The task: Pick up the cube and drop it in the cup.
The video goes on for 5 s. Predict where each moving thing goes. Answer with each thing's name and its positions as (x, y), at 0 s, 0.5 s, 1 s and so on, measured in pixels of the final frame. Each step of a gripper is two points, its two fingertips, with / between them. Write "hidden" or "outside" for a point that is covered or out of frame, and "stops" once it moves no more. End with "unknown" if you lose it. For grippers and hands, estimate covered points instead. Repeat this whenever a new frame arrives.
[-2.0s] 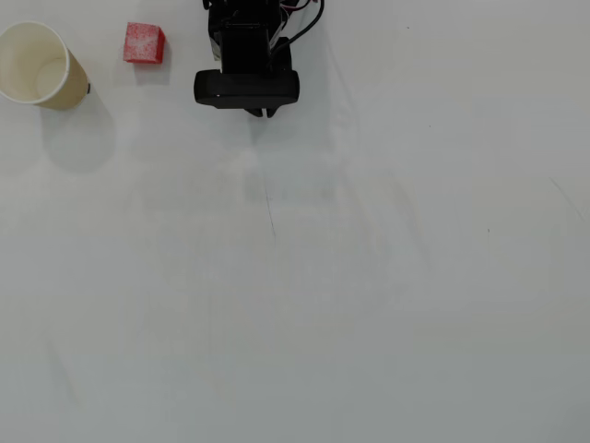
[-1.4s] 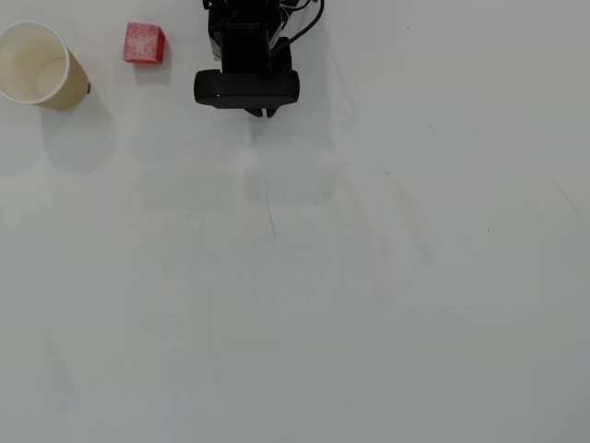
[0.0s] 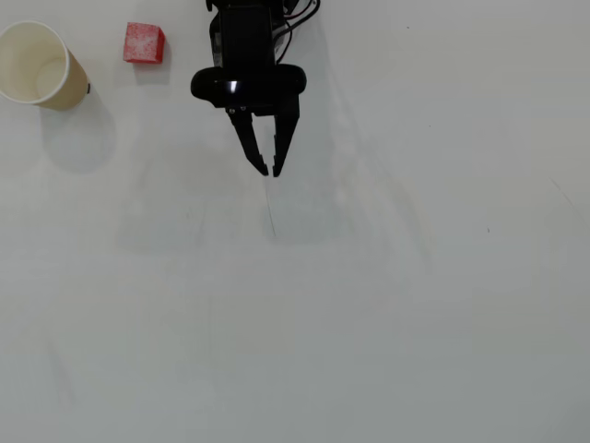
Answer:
gripper: (272, 179)/(272, 179) (261, 187)/(261, 187) (183, 176)/(183, 176) (140, 145)/(140, 145) (146, 110)/(146, 110) (158, 93)/(158, 93) (164, 83)/(164, 83) (144, 71)/(144, 71) (123, 52)/(123, 52) (97, 63)/(91, 51) (106, 57)/(80, 12)

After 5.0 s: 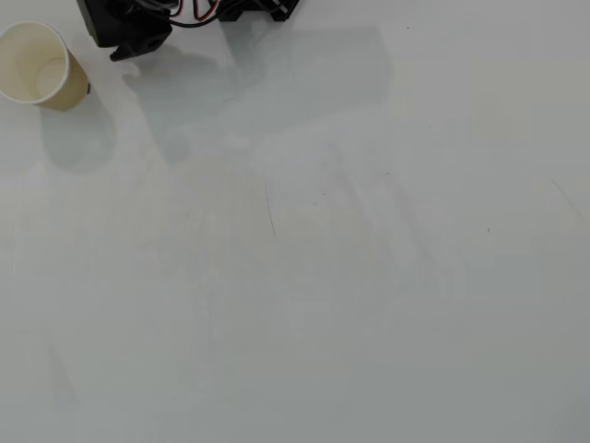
red cube: hidden (130, 22) (137, 15) (141, 11) (141, 13) (143, 18) (145, 22) (145, 49) (145, 76) (106, 91) (48, 67)
gripper: (106, 57)/(80, 12) (113, 42)/outside (142, 29)/outside (160, 21)/outside (149, 29)/outside (137, 40)/(122, 9) (145, 38)/(133, 13) (138, 52)/(125, 30) (137, 92)/(118, 74) (109, 137)/(86, 121) (25, 98)/(5, 75)

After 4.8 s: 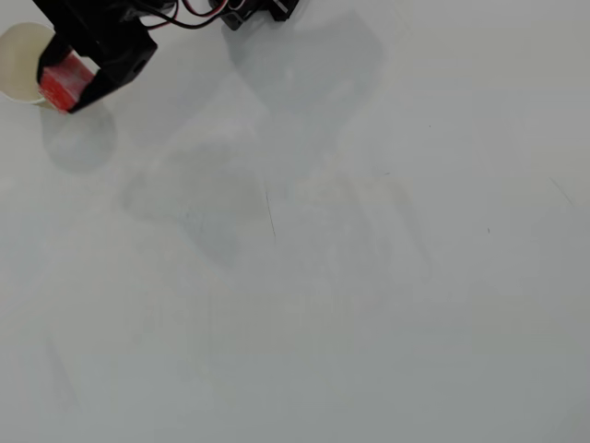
red cube: (67, 82) (20, 44) (2, 22) (16, 21) (30, 25) (17, 31) (17, 36) (20, 42) (23, 47) (32, 49) (31, 51)
gripper: (58, 118)/(36, 98) outside outside outside (12, 50)/outside (3, 59)/outside outside outside (1, 73)/outside (17, 72)/(5, 50) (16, 73)/(3, 51)

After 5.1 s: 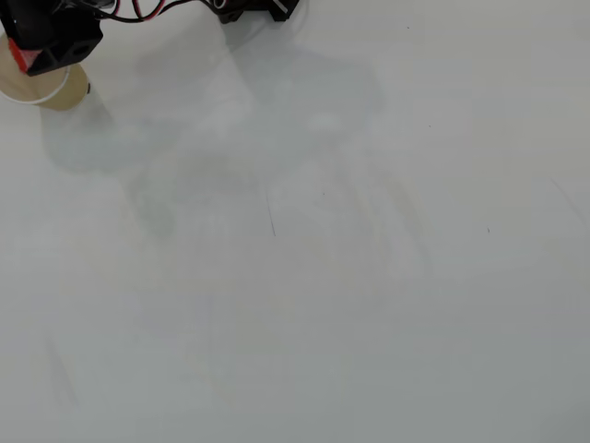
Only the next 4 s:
red cube: (30, 52) (42, 76) (44, 80) stops
gripper: (14, 76)/outside (11, 80)/outside (11, 79)/outside (7, 84)/(5, 83) (69, 145)/(69, 145) (228, 174)/(228, 174) (277, 137)/(277, 137) (279, 119)/(279, 119) (275, 117)/(275, 117)

